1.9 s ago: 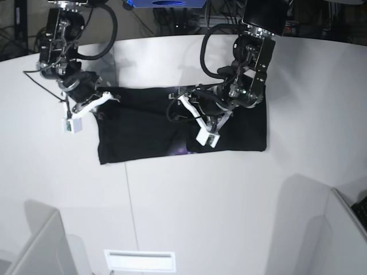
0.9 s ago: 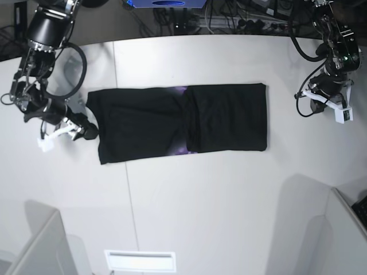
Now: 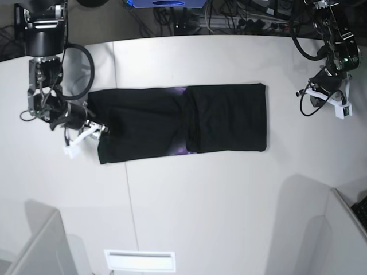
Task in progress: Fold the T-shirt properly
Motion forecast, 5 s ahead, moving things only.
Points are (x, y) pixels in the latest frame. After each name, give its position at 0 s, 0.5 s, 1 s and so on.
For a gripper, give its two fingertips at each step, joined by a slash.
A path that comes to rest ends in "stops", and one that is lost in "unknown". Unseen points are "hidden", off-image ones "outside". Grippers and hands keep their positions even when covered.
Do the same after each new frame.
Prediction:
black T-shirt with sun print: (180, 122) (180, 122) (180, 122) (182, 125) (183, 127) (186, 128) (188, 127) (189, 125) (190, 125) stops
robot's left gripper: (313, 106)/(313, 106) (290, 108)/(290, 108) (274, 120)/(274, 120) (258, 123)/(258, 123) (240, 129)/(240, 129) (225, 132)/(225, 132) (219, 128)/(219, 128) (223, 121)/(223, 121) (268, 107)/(268, 107) (286, 96)/(286, 96) (286, 95)/(286, 95)
robot's right gripper: (116, 136)/(103, 129) (119, 132)/(110, 127) (115, 130)/(113, 130) (130, 138)/(127, 138) (141, 147)/(139, 147) (172, 143)/(169, 143) (200, 139)/(197, 139) (211, 125)/(209, 125) (214, 128)/(212, 129) (214, 133)/(211, 133) (220, 131)/(204, 133)

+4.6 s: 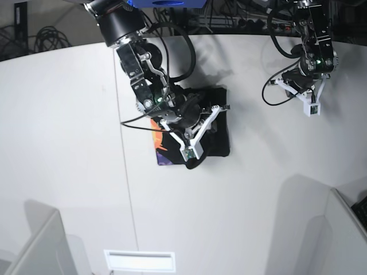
black T-shirt with sun print: (191, 125) (193, 125) (197, 123) (201, 122) (201, 121) (201, 121) (201, 121) (197, 121) (199, 117) (202, 108) (200, 104)
robot's left gripper: (286, 96)/(286, 96) (287, 95)/(286, 95) (319, 90)/(318, 90) (329, 90)/(329, 90) (282, 108)/(281, 108) (269, 115)/(247, 125) (239, 124)/(219, 135) (226, 122)/(221, 124) (221, 125)/(218, 124) (223, 124)/(220, 122) (214, 129)/(212, 126)
robot's right gripper: (213, 133)/(211, 134) (224, 130)/(200, 134) (240, 119)/(217, 126) (279, 99)/(259, 116) (186, 140)/(186, 140) (171, 127)/(171, 127) (168, 122)/(168, 122) (147, 125)/(147, 125) (144, 118)/(144, 118) (108, 105)/(107, 105) (97, 87)/(97, 87)

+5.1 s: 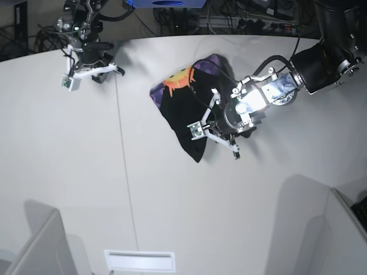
black T-shirt with sun print: (200, 105) (198, 108) (183, 102) (183, 104) stops
robot's left gripper: (211, 130)/(210, 127) (197, 132)/(197, 128) (179, 128)/(179, 124) (179, 131)/(179, 124) (161, 174)/(162, 136) (239, 176)/(239, 176) (258, 83)/(258, 83) (261, 20)/(261, 20) outside outside outside
robot's right gripper: (98, 84)/(98, 84) (99, 81)/(99, 81) (99, 81)/(99, 81) (99, 82)/(99, 82) (99, 82)/(99, 81) (102, 81)/(101, 81) (88, 73)/(88, 73) (90, 17)/(90, 17) outside outside outside

